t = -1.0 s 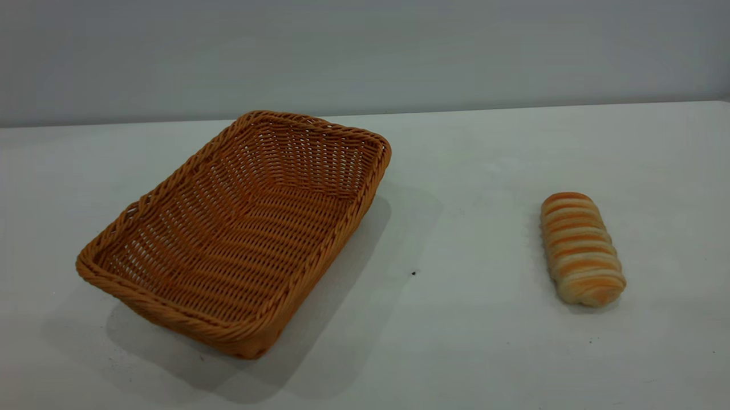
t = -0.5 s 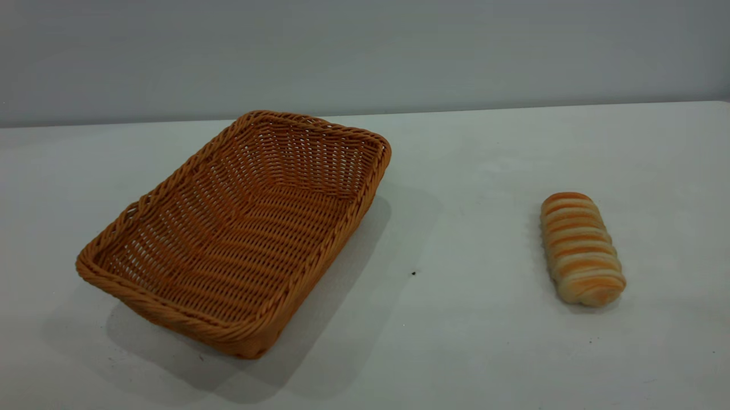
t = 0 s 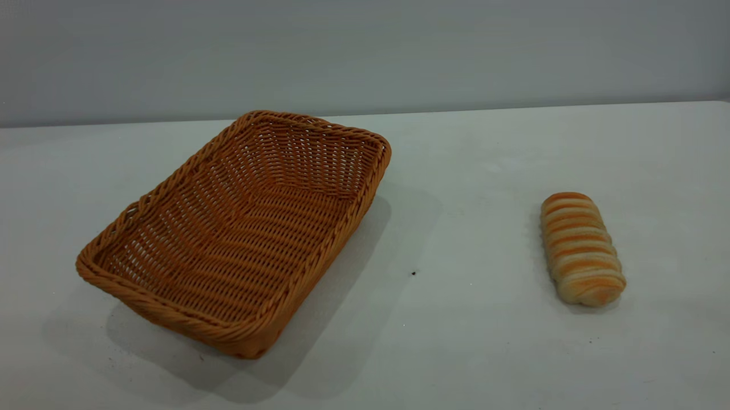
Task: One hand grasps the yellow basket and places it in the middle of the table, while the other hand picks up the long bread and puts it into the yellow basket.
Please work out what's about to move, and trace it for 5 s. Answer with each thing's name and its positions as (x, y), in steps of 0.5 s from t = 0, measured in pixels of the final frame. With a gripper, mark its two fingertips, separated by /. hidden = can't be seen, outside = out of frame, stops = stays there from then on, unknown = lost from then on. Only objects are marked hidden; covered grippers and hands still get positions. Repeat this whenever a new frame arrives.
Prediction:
woven wicker basket: (237, 232) (237, 232) (237, 232) (237, 232) (237, 232) (237, 232) (302, 227) (332, 235) (354, 242) stops
long striped bread: (582, 249) (582, 249) (582, 249) (582, 249) (582, 249) (582, 249) (582, 249) (582, 249) (582, 249) (583, 249) (593, 214)
robot's left gripper: outside outside outside outside (79, 293)/(136, 252) (155, 332)/(201, 294) (186, 297)/(194, 291) (225, 240)/(234, 238) (231, 246)/(243, 245) (186, 207)/(238, 206) (158, 116)/(208, 115)
robot's right gripper: outside outside outside (659, 38)/(704, 39) (551, 105)/(591, 104) (547, 106)/(587, 104) (556, 114)/(598, 117) (576, 128)/(611, 139) (600, 174)/(638, 177) (577, 222)/(609, 227) (597, 238)/(599, 238)

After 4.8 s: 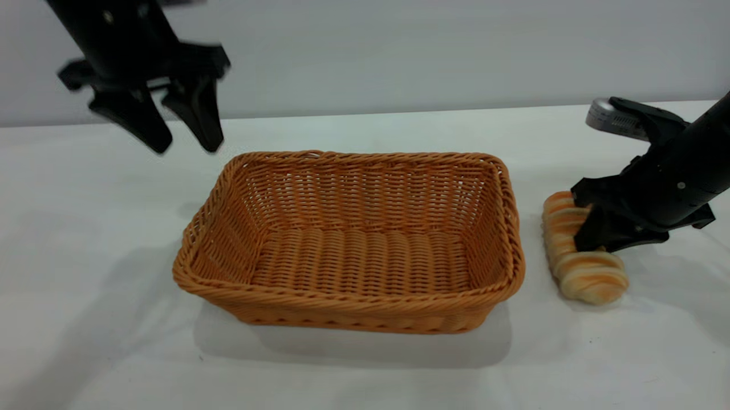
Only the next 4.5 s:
long striped bread: (584, 248) (606, 147) (492, 211) (411, 256) stops
robot's left gripper: (169, 148)/(218, 147) (100, 32)/(156, 33) outside outside outside outside outside outside outside outside
robot's right gripper: (583, 250)/(596, 252) (599, 135)/(601, 135) (398, 200)/(403, 200) (406, 154)/(447, 161) outside outside outside outside outside outside

